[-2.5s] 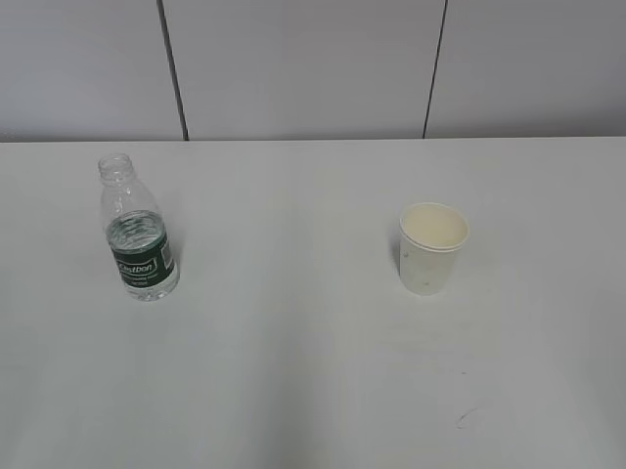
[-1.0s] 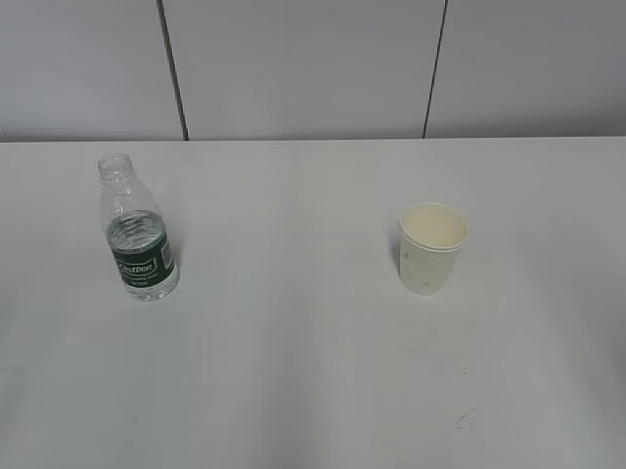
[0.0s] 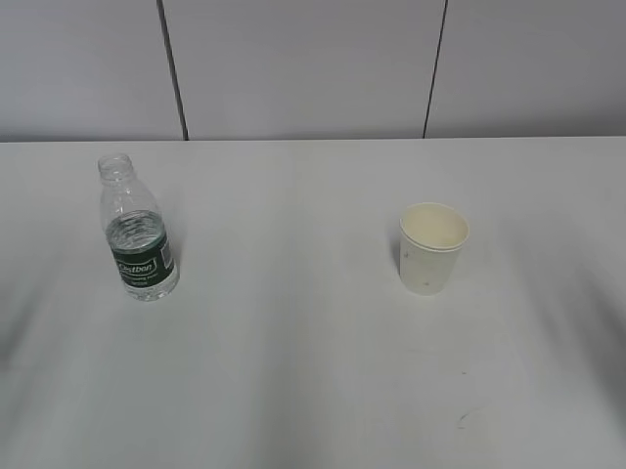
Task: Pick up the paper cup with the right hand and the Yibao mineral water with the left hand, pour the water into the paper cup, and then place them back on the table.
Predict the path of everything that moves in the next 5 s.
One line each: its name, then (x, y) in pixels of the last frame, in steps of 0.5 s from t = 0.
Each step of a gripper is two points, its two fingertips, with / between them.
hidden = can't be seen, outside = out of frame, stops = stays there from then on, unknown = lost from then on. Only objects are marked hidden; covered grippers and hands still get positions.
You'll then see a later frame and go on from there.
white paper cup: (431, 248) (431, 248) (431, 248) (431, 248) (431, 248) (431, 248) (431, 248) (431, 246) (429, 242) (422, 237) (413, 232)
robot's left gripper: outside outside/(11, 220) (64, 268)/(85, 274) (81, 278)/(103, 286) (66, 266)/(123, 285) (70, 271)/(124, 288) stops
robot's right gripper: outside (615, 187)/outside (543, 198)/(597, 189) (531, 223)/(583, 215) (517, 229)/(566, 217) (490, 276)/(540, 265) (454, 273)/(498, 261) (431, 270)/(470, 257) (413, 264)/(448, 250) (407, 255)/(441, 241) (391, 250)/(425, 235)

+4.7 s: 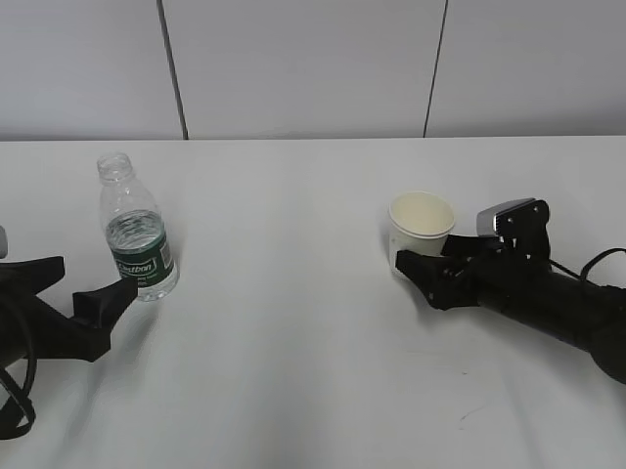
white paper cup: (420, 235) (409, 230) (399, 224) (396, 221) stops
robot's left gripper: (72, 272)/(121, 288) (72, 272)/(121, 288) (72, 272)/(121, 288) (72, 272)/(121, 288) (72, 272)/(121, 288) (72, 272)/(121, 288) (72, 272)/(121, 288) (72, 272)/(122, 288) (77, 278)/(126, 293) (108, 242)/(154, 255) (132, 237)/(171, 248)
robot's right gripper: (403, 261)/(437, 246) (390, 243)/(423, 228) (378, 242)/(411, 227) (381, 240)/(411, 226) (380, 240)/(415, 225) (380, 232)/(417, 217) (375, 230)/(411, 214) stops

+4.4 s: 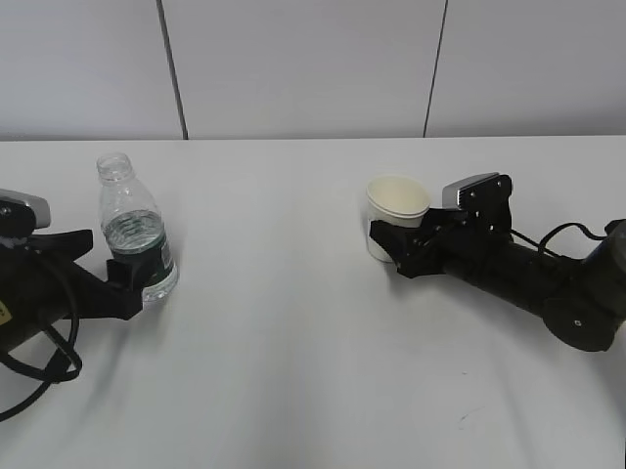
clear water bottle with green label: (138, 234) (136, 232) (134, 231) (135, 231) (136, 229) (136, 220) (136, 212) (139, 207) (171, 197) (189, 188) (179, 189)
white paper cup: (397, 219) (397, 219) (397, 219) (395, 220) (383, 228) (355, 250) (326, 271) (301, 273) (289, 262) (287, 260) (287, 258)
robot's left gripper: (102, 244)/(148, 258) (129, 235)/(172, 247) (143, 240)/(172, 249) (144, 240)/(173, 250) (147, 241)/(171, 249) (166, 230)/(188, 243) (153, 221)/(175, 236) (144, 219)/(165, 238) (165, 206)/(184, 229) (176, 187)/(189, 215) (164, 188)/(173, 219)
robot's right gripper: (378, 230)/(408, 217) (378, 230)/(408, 217) (378, 230)/(408, 217) (380, 230)/(407, 218) (371, 238)/(397, 223) (354, 262)/(375, 242) (316, 293)/(334, 267) (294, 286)/(312, 259) (281, 277)/(299, 251) stops

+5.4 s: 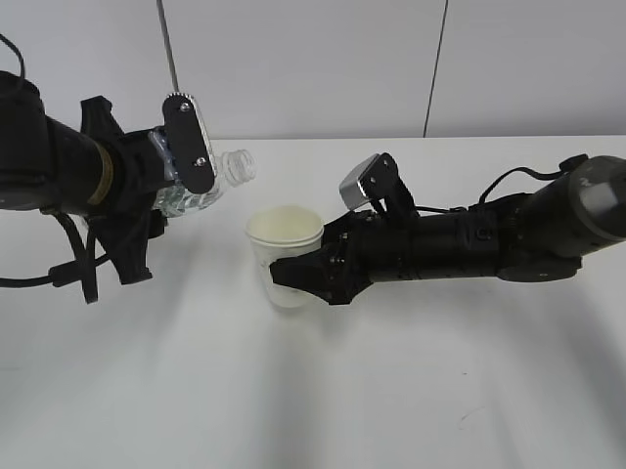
clear water bottle with green label: (169, 191) (165, 190) (161, 187) (157, 182) (153, 177) (150, 174) (149, 171) (147, 169) (145, 167) stops
white paper cup: (286, 256) (272, 250) (266, 248) (265, 250) (264, 252) stops
robot's left gripper: (152, 185)/(160, 216) (147, 184)/(154, 216) (144, 183)/(148, 215) (143, 178)/(146, 210) (137, 168)/(138, 201) (133, 163)/(133, 196) (130, 157)/(129, 190) (130, 153)/(128, 186) (126, 151)/(124, 184) (126, 147)/(123, 180) (126, 147)/(123, 179)
robot's right gripper: (279, 270)/(298, 247) (274, 258)/(292, 235) (257, 264)/(275, 240) (257, 264)/(275, 241) (257, 265)/(275, 241) stops

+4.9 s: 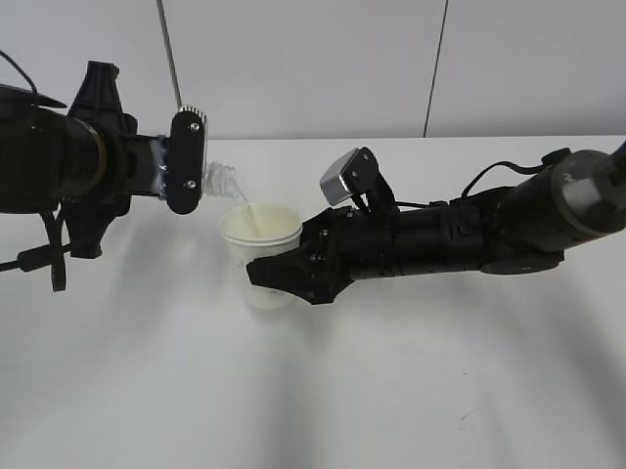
clear water bottle with green label: (143, 166) (143, 165) (143, 164) (143, 164) (143, 163) (144, 162) (147, 164) (160, 172) (163, 171) (157, 161) (147, 134)
robot's left gripper: (126, 147)/(123, 179) (127, 143)/(123, 175) (128, 141)/(123, 172) (128, 140)/(123, 172) (128, 140)/(123, 172) (128, 137)/(123, 168) (127, 140)/(123, 172) (140, 169)/(147, 200) (161, 177)/(180, 201) (153, 171)/(177, 189) (147, 153)/(172, 166)

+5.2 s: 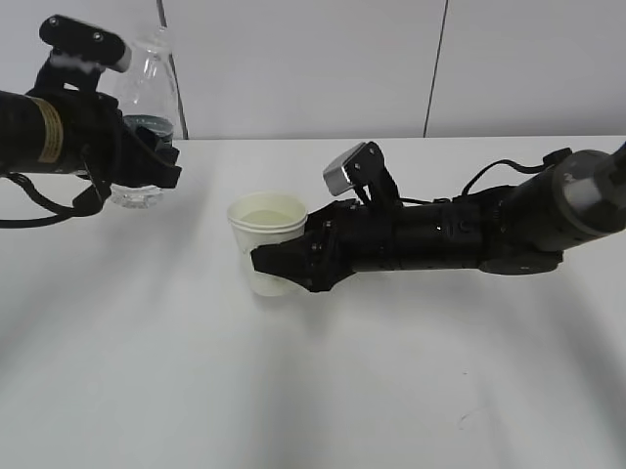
clear water bottle with green label: (144, 125) (155, 134) (163, 147) (164, 149) (164, 159) (169, 181) stops
white paper cup: (269, 243) (276, 228) (334, 184) (387, 161) (403, 177) (410, 191) stops
robot's left gripper: (146, 143)/(170, 155) (164, 153)/(185, 162) (176, 164)/(195, 171) (176, 163)/(195, 170) (178, 171)/(197, 179) (180, 192)/(198, 200) stops
robot's right gripper: (260, 256)/(280, 234) (267, 240)/(289, 219) (320, 196)/(344, 181) (372, 171)/(397, 159) (388, 187)/(414, 178) (395, 200)/(423, 192) stops

